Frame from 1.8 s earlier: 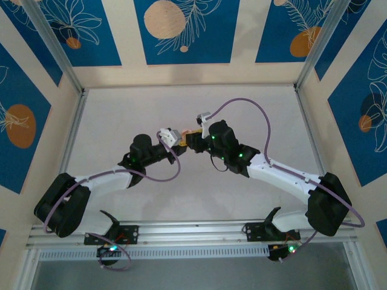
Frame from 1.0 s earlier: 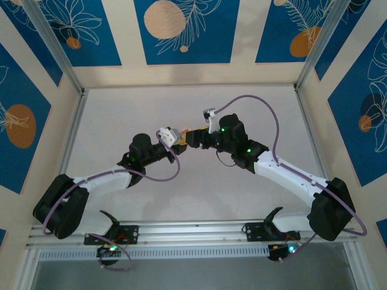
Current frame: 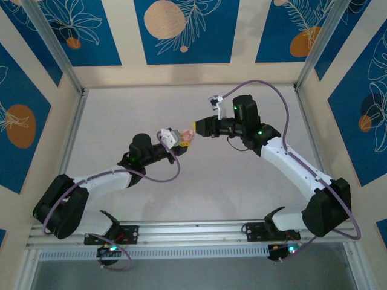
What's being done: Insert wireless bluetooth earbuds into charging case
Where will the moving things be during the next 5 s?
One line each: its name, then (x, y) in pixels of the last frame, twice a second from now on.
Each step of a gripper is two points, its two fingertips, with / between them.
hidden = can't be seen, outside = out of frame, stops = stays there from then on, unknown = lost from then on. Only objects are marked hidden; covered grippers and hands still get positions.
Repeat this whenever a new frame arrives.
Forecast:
robot's right gripper: (196, 121)/(201, 120) (193, 126)/(198, 125) (193, 127)/(196, 126) (193, 128)/(195, 127) (193, 129)/(194, 129) (193, 129)/(195, 130) (194, 130)/(196, 131) (194, 131)/(196, 132) (193, 131)/(198, 134) (198, 128)/(204, 129) (202, 139)/(205, 130)

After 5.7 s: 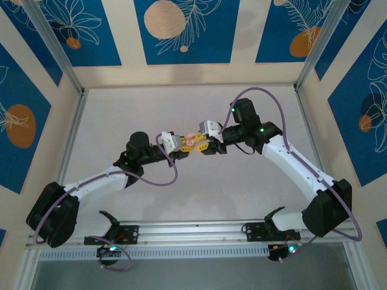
robot's right gripper: (197, 145)/(197, 138) (197, 142)/(197, 135) (197, 144)/(197, 136) (196, 143)/(196, 138) (195, 139)/(195, 138) (195, 134)/(195, 134) (195, 136)/(196, 134) (196, 133)/(200, 128) (198, 128)/(202, 126) (195, 133)/(200, 132) (194, 134)/(198, 133)

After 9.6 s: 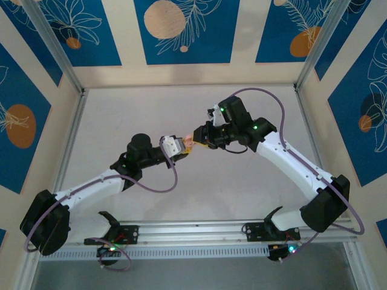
pink charging case: (189, 141) (189, 141) (190, 140) (190, 140) (189, 140) (187, 137) (166, 129) (145, 126) (133, 129) (127, 132) (125, 132)
pink earbud: (190, 141) (191, 140) (192, 139) (192, 139) (192, 139) (190, 137) (168, 128) (147, 125) (134, 128) (129, 130) (127, 130)
robot's left gripper: (190, 143)/(191, 146) (190, 143)/(191, 146) (190, 141)/(191, 145) (190, 141)/(191, 145) (189, 142)/(191, 145) (188, 139)/(189, 142) (165, 129)/(168, 131) (146, 129)/(148, 130) (133, 133)/(136, 133) (129, 135)/(131, 136) (127, 135)/(130, 135)
robot's right gripper: (196, 135)/(200, 137) (198, 135)/(203, 138) (202, 130)/(208, 133) (199, 134)/(201, 135) (197, 135)/(199, 136) (198, 132)/(205, 134) (201, 129)/(208, 131) (185, 133)/(195, 134) (171, 134)/(182, 135) (164, 142)/(174, 142) (158, 154)/(166, 152)

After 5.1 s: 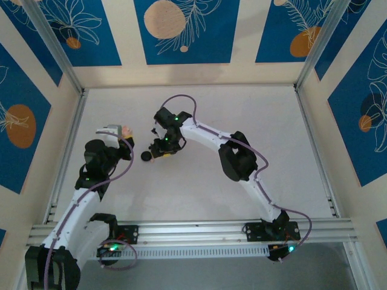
pink earbud: (152, 161) hidden hidden hidden hidden hidden (195, 172) stops
robot's right gripper: (158, 155)/(165, 153) (155, 159)/(162, 157) (152, 158)/(159, 156) (154, 157)/(159, 155) (154, 157)/(159, 155) (163, 158)/(167, 156) (191, 167)/(196, 165) (194, 158)/(202, 156) (193, 163)/(200, 162) (192, 166)/(198, 165) (190, 170)/(196, 169)

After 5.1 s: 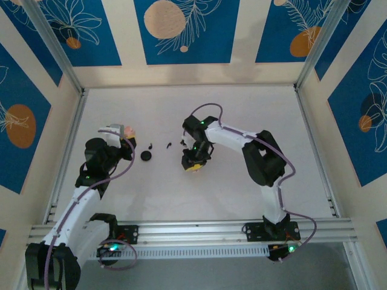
pink charging case: (129, 132) (129, 132) (129, 132) (129, 132) (129, 132) (129, 132) (131, 133) (146, 137) (168, 143) (180, 152) (187, 154)
pink earbud: (131, 130) (131, 130) (131, 130) (131, 130) (131, 130) (131, 130) (133, 131) (148, 136) (170, 143) (182, 151) (189, 153)
pink earbud: (196, 171) (195, 171) (194, 172) (193, 172) (193, 172) (193, 172) (193, 172) (194, 168) (195, 163) hidden hidden
robot's left gripper: (130, 135)/(133, 136) (130, 135)/(133, 136) (130, 135)/(133, 136) (130, 135)/(133, 136) (130, 135)/(133, 136) (130, 135)/(133, 136) (131, 136)/(133, 136) (145, 139)/(147, 140) (170, 148)/(172, 150) (181, 156)/(182, 158) (188, 158)/(188, 160)
robot's right gripper: (190, 167)/(196, 166) (199, 165)/(207, 166) (197, 169)/(205, 170) (192, 164)/(200, 166) (194, 167)/(201, 168) (196, 169)/(201, 169) (197, 168)/(200, 169) (199, 164)/(202, 165) (201, 156)/(204, 156) (201, 151)/(204, 150) (197, 150)/(199, 148)

